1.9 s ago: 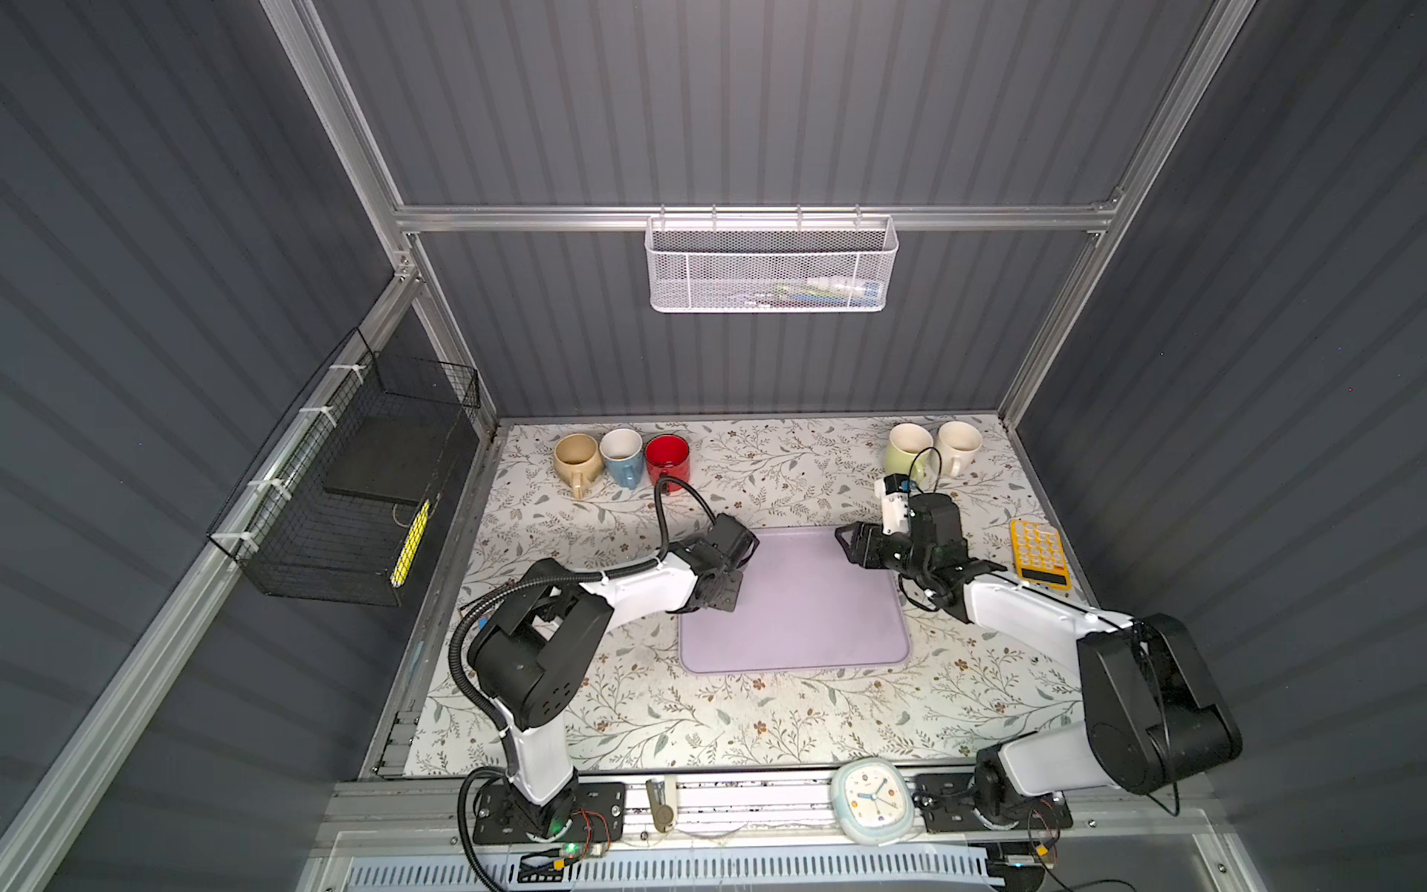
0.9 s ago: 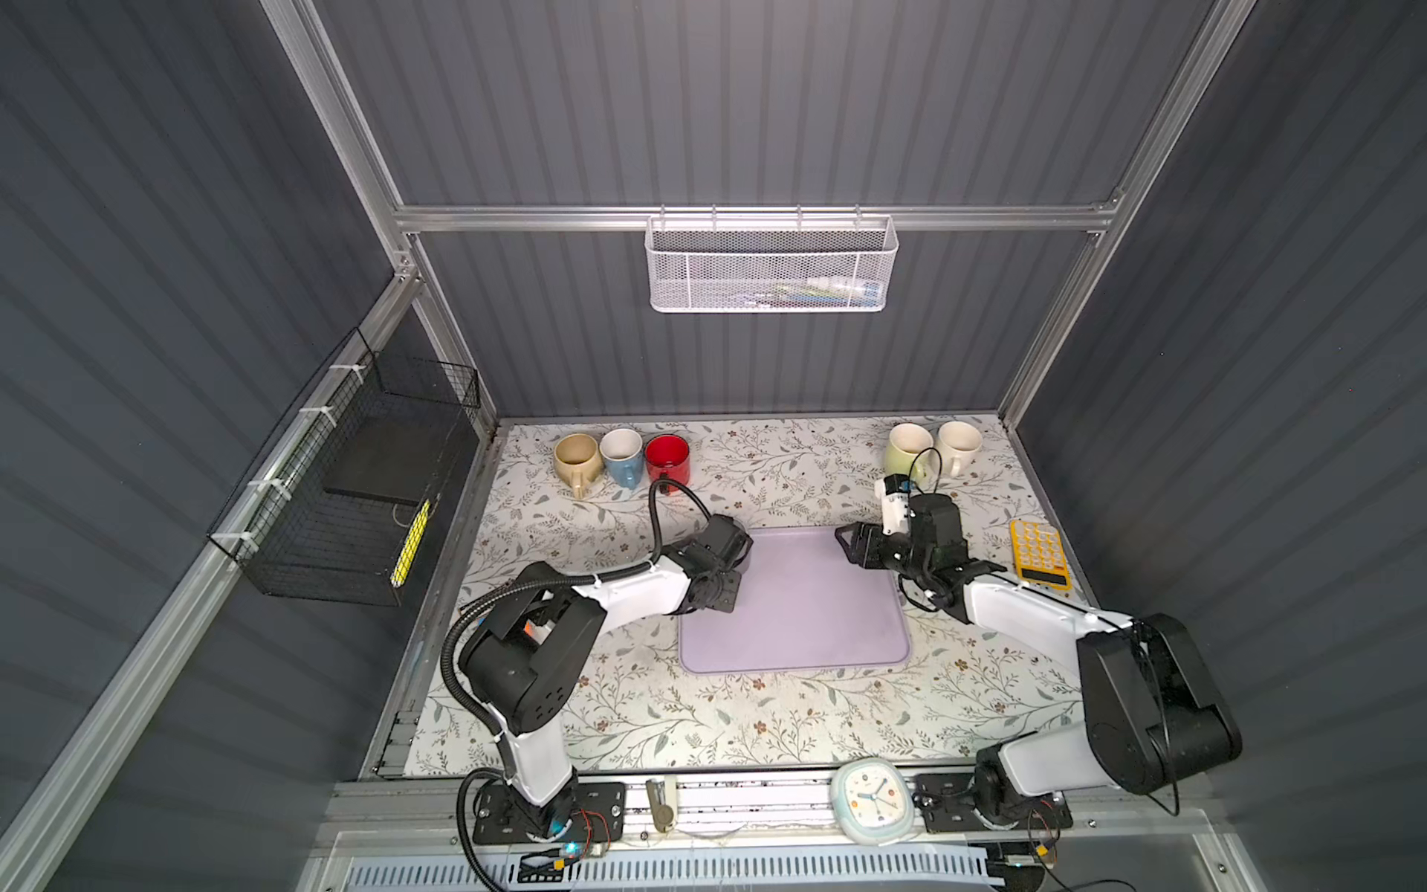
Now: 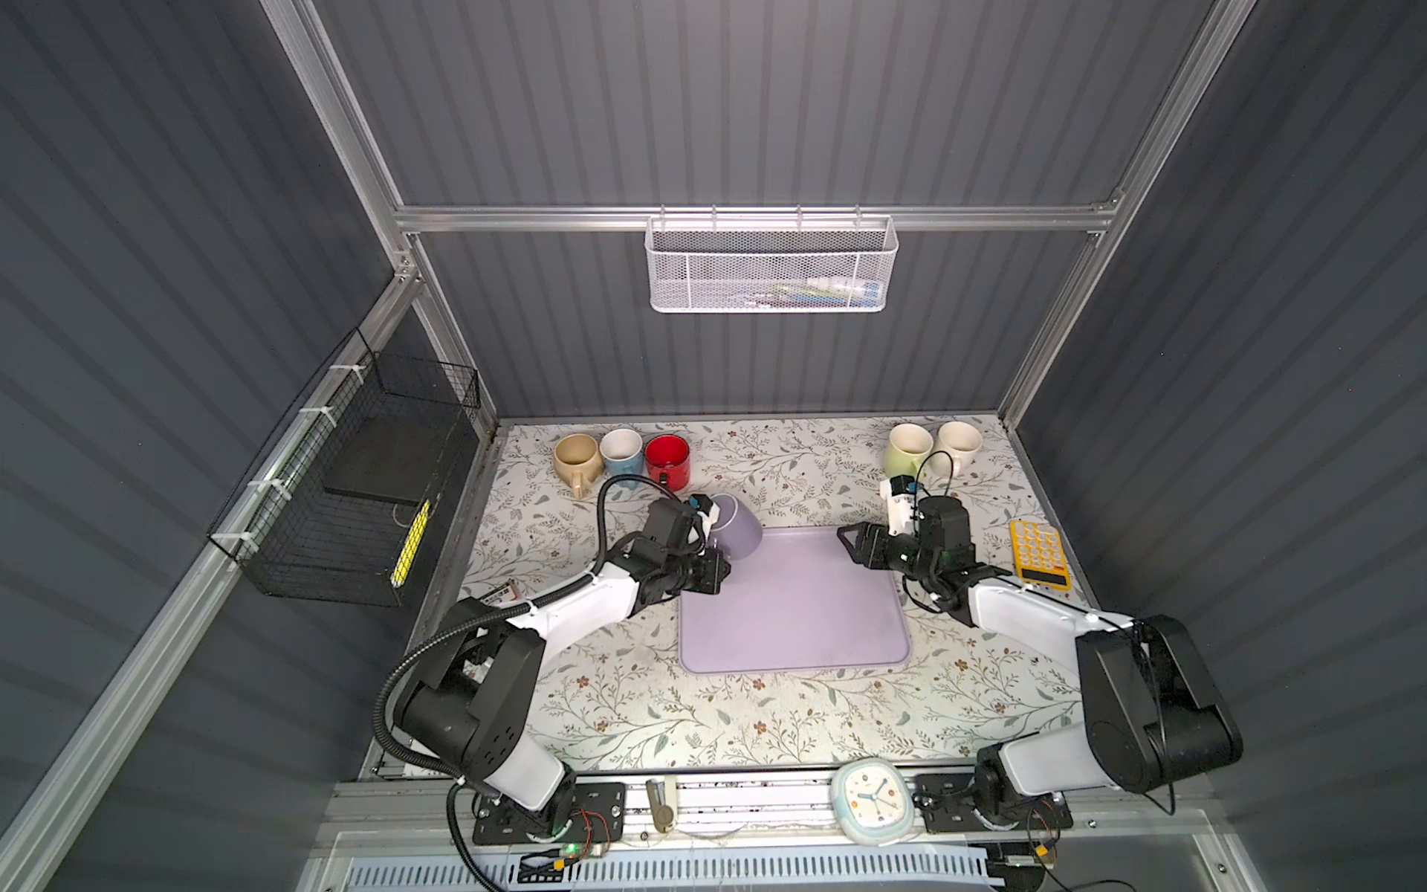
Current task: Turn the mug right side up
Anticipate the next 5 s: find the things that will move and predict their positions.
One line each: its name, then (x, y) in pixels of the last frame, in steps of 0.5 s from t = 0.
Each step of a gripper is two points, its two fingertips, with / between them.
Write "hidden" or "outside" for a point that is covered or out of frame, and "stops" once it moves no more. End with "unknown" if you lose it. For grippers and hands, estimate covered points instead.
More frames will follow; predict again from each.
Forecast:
purple mug: (734, 526) (737, 508) (747, 499) (752, 495) (755, 493) (757, 491) (758, 489) (760, 484) (760, 488) (763, 497) (770, 511)
left gripper: (725, 571)/(731, 564) (736, 554)/(739, 546) (749, 547)/(749, 540) (754, 544)/(753, 537) (758, 542)/(756, 535) (762, 541)/(759, 534) (764, 538)/(762, 531) (767, 533)/(765, 526) (769, 535)/(765, 526) (760, 538)/(758, 526) (746, 537)/(748, 524)
right gripper: (838, 531)/(852, 560) (823, 536)/(850, 567) (799, 534)/(834, 569) (779, 527)/(814, 561) (763, 516)/(797, 549) (755, 508)/(789, 539) (752, 501)/(784, 532) (754, 493)/(780, 524) (752, 493)/(776, 520) (754, 498)/(773, 518) (760, 509)/(773, 522)

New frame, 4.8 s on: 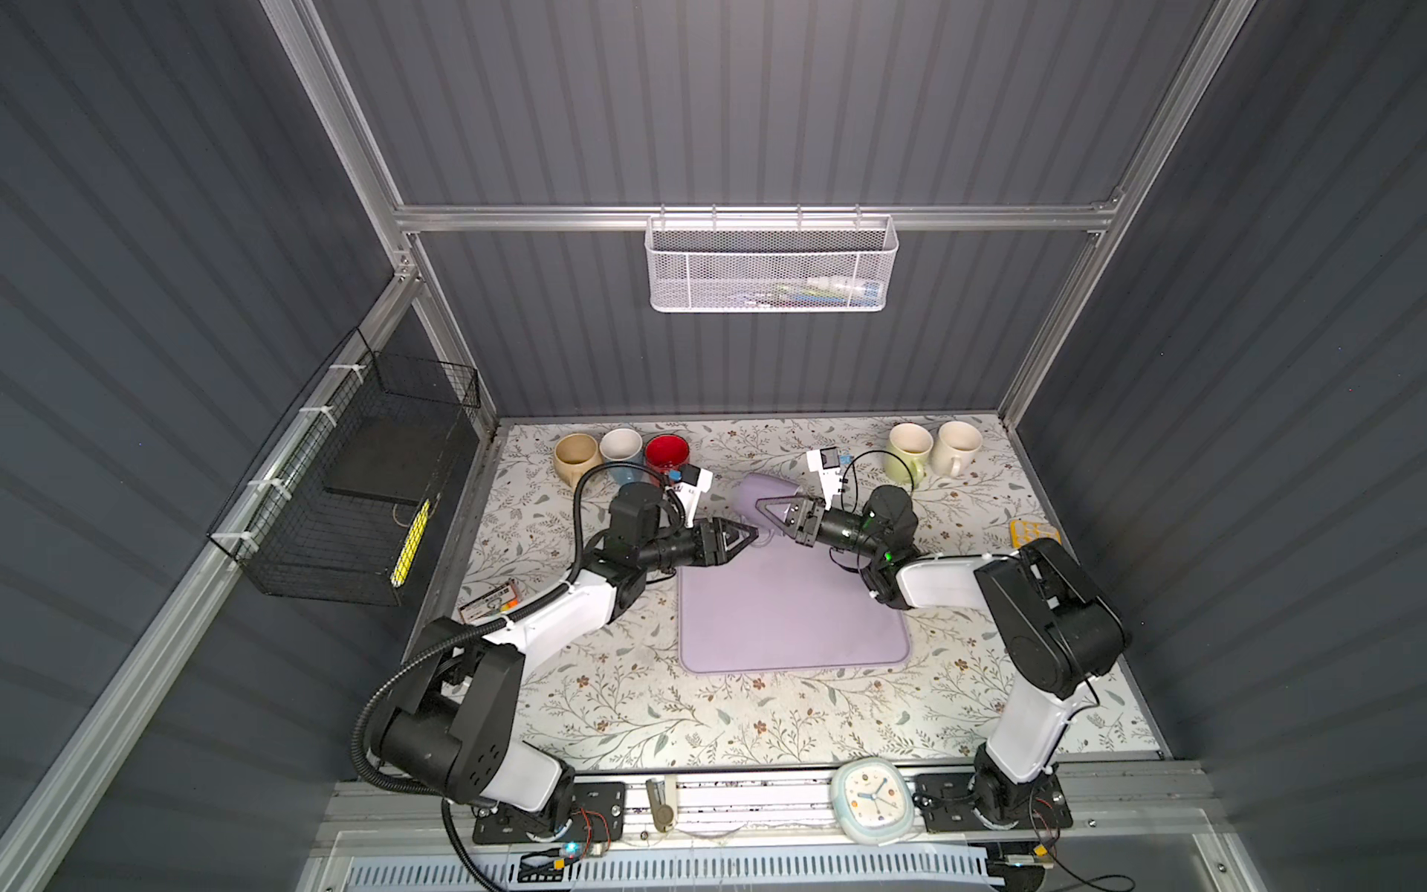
purple mug: (765, 502) (778, 524) (798, 530) (819, 525) (841, 512) (852, 489) (855, 479) stops
left gripper: (754, 540)/(754, 526) (736, 533)/(740, 520) (706, 533)/(716, 518) (686, 547)/(699, 528) (686, 562)/(701, 541) (692, 568)/(708, 548) (697, 571)/(713, 551) stops
right gripper: (756, 502)/(771, 517) (767, 520)/(776, 529) (784, 527)/(792, 536) (803, 525)/(812, 534) (825, 508)/(836, 517) (835, 484)/(846, 493) (837, 475)/(848, 484) (838, 470)/(849, 478) stops

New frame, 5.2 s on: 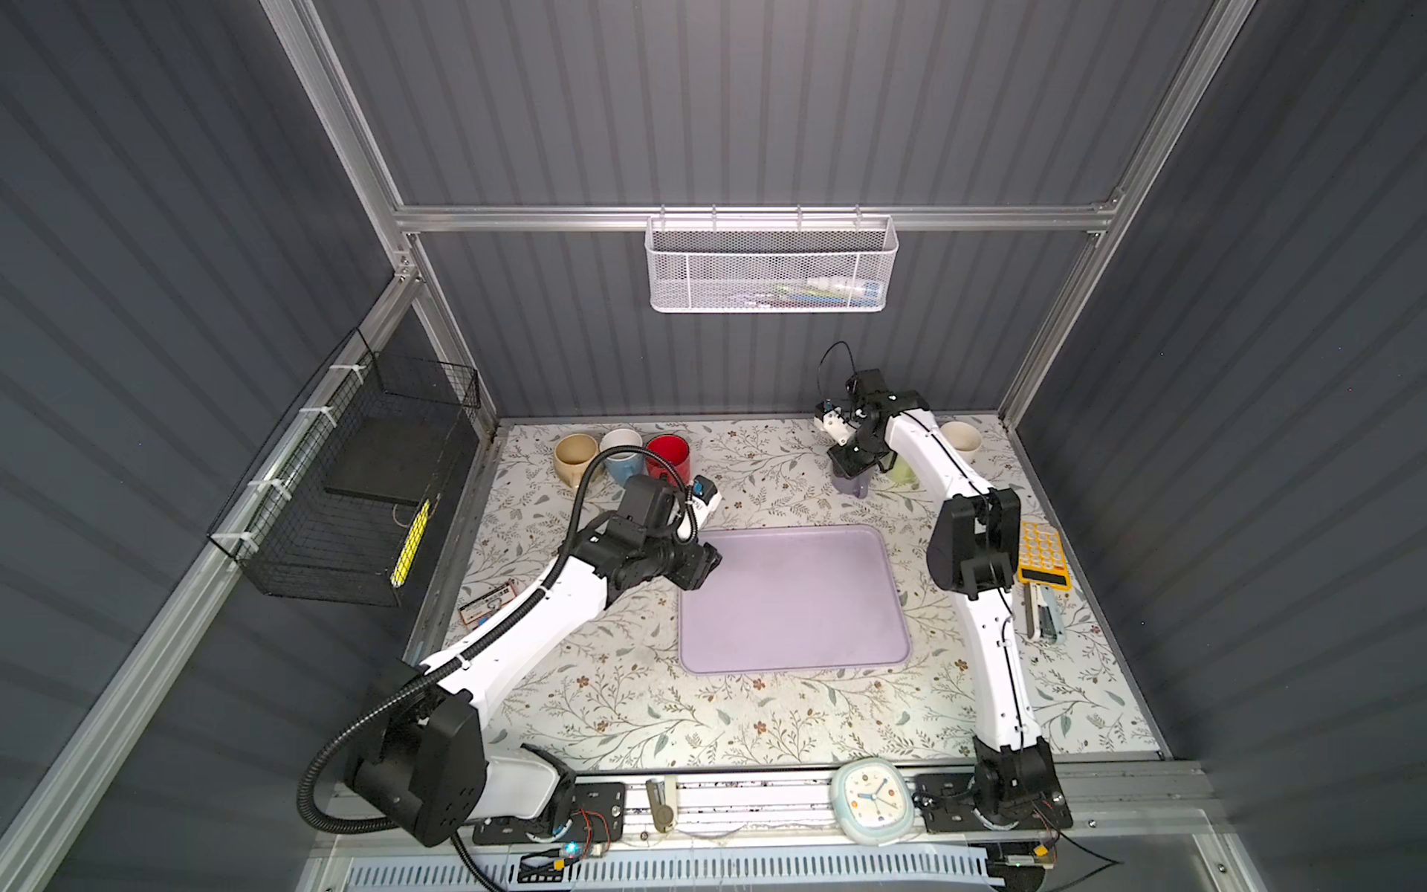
left gripper: (705, 575)/(722, 555) (705, 575)/(722, 555) (705, 575)/(722, 555) (705, 575)/(722, 555) (705, 575)/(722, 555) (697, 561)/(713, 541) (672, 525)/(656, 516) (636, 533)/(565, 539) (600, 557)/(520, 575) (595, 546)/(523, 565) (602, 537)/(534, 552)
right gripper: (834, 459)/(849, 471) (833, 455)/(849, 467) (832, 451)/(849, 464) (833, 449)/(849, 462) (841, 439)/(857, 454) (861, 464)/(876, 483) (878, 504)/(891, 532) (907, 529)/(932, 537) (952, 544)/(995, 555) (955, 534)/(1008, 548) (945, 525)/(1000, 538)

